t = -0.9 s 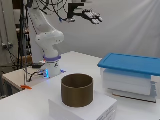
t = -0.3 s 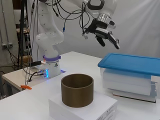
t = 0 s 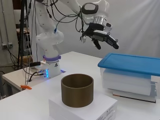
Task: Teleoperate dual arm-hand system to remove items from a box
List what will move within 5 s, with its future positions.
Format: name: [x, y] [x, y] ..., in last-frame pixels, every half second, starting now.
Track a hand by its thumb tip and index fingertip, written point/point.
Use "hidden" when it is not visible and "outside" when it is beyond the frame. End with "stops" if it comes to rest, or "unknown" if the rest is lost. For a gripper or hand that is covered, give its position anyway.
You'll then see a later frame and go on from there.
blue plastic lid: [134, 64] [134, 64] [134, 64] [134, 64] [135, 64] [138, 61] [144, 56] [159, 62] hidden hidden hidden
five-fingered robot hand: [100, 49]/[118, 47] [95, 53]/[113, 52] [103, 58]/[123, 55] [102, 61]/[119, 59] [103, 60]/[115, 58] [106, 55]/[116, 52] [113, 45]/[120, 43] [132, 29]/[147, 16] [127, 38]/[138, 34] [124, 47]/[131, 48] [124, 51]/[131, 50]

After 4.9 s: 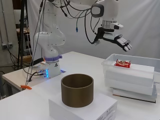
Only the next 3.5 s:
red snack packet: [123, 64] [123, 64] [123, 64] [125, 57] [115, 45] [67, 37] [72, 66] [76, 90]
five-fingered robot hand: [125, 49]/[132, 47] [120, 59]/[128, 59] [119, 61]/[130, 64] [120, 56]/[131, 57] [111, 45]/[118, 44] [67, 32]/[68, 35] [74, 44]/[73, 47] [80, 53]/[76, 56]

